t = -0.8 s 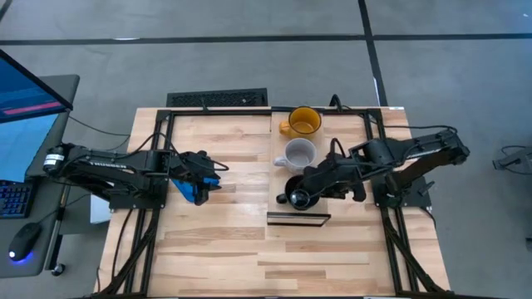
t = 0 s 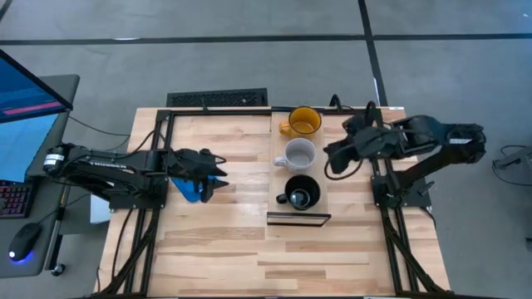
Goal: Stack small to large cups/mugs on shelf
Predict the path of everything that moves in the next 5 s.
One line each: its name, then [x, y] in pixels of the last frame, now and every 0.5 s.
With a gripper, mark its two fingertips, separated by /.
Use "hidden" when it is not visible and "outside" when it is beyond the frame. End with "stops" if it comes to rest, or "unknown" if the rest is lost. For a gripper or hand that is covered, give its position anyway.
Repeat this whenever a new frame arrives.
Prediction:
robot's left gripper: [227, 177]/[228, 184] [239, 160]/[240, 167] [232, 155]/[231, 164] [214, 144]/[216, 152] [209, 140]/[211, 147] stops
robot's right gripper: [324, 151]/[329, 147] [342, 131]/[346, 124] [362, 134]/[365, 127] [363, 140]/[365, 132] [370, 141]/[371, 133] [355, 149]/[357, 142] [344, 153]/[346, 146] [341, 155]/[343, 149] [340, 155]/[342, 149] [336, 152]/[338, 146] [338, 143]/[341, 138]

